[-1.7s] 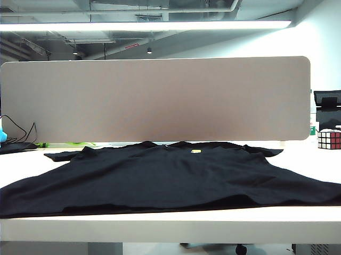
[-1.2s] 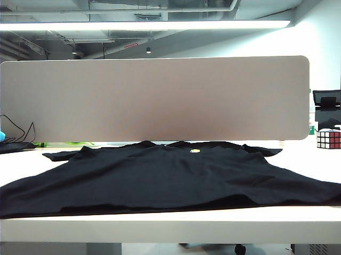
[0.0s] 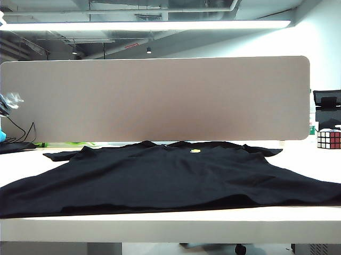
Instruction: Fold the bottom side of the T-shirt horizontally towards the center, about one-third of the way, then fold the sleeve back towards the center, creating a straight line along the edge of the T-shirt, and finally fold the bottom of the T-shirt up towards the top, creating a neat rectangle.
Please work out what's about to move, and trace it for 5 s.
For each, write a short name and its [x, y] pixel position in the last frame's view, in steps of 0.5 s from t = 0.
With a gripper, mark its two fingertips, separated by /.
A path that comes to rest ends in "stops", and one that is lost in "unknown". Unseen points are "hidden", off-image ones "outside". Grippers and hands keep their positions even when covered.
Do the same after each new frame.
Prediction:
black polo T-shirt: [170, 180] [170, 180] [170, 180] [170, 180] [170, 180] [170, 180] [170, 180] [170, 169] [170, 153] [170, 124] [170, 112]
robot's left gripper: [5, 114]/[8, 112] outside/[4, 132] outside outside outside outside/[2, 195] outside/[6, 197] outside outside outside outside
robot's right gripper: outside outside outside outside outside [338, 173]/outside [324, 173]/outside [333, 196]/[334, 197] outside outside outside

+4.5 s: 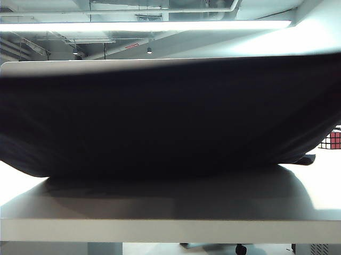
black polo T-shirt: [169, 121] [170, 111] [171, 138] [172, 175] [173, 177] [173, 177] [173, 177] [173, 177] [173, 177] [173, 177] [173, 173]
robot's left gripper: outside outside [14, 86]/[17, 84] [54, 138]/[57, 136] [19, 133]/[33, 126] [16, 152]/[31, 144] [23, 161]/[37, 154] [28, 167]/[44, 158] [51, 167]/[64, 159] [62, 165]/[64, 164] [91, 123]/[92, 122]
robot's right gripper: outside outside [339, 60]/outside [292, 130]/[295, 132] [316, 103]/[340, 115] [323, 144]/outside [325, 156]/outside [324, 156]/outside [321, 159]/[340, 169] [327, 166]/[328, 166] [282, 124]/[283, 125]

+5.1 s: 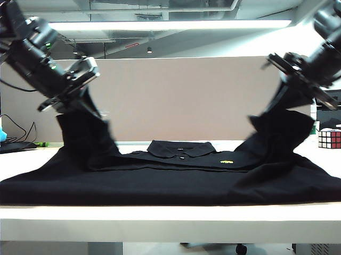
black polo T-shirt: [173, 171] [172, 179] [172, 185] stops
robot's left gripper: [99, 119]/[101, 118] [111, 155]/[114, 154] [78, 113]/[95, 107] outside/[17, 146] outside/[5, 181] outside outside outside/[13, 200] outside/[22, 197] outside/[23, 197] outside/[24, 197]
robot's right gripper: [267, 113]/[268, 113] [213, 133]/[217, 136] [233, 81]/[255, 97] [336, 88]/outside outside outside outside outside outside outside [324, 185]/outside

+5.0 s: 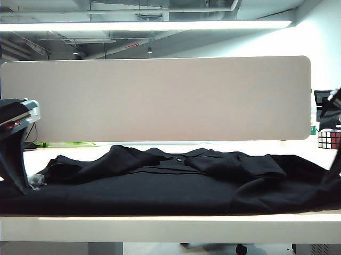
black polo T-shirt: [172, 185] [171, 176] [171, 127] [173, 142] [167, 165] [164, 174] stops
robot's left gripper: outside/[24, 196] [15, 158]/[19, 156] outside [47, 94]/[50, 93] [62, 120]/[73, 119] [28, 83]/[40, 81] outside outside outside outside outside
robot's right gripper: [322, 182]/outside [328, 150]/[331, 152] outside [306, 84]/[308, 86] [267, 105]/[295, 126] [279, 67]/[293, 81] [315, 2]/[316, 3] outside outside outside outside

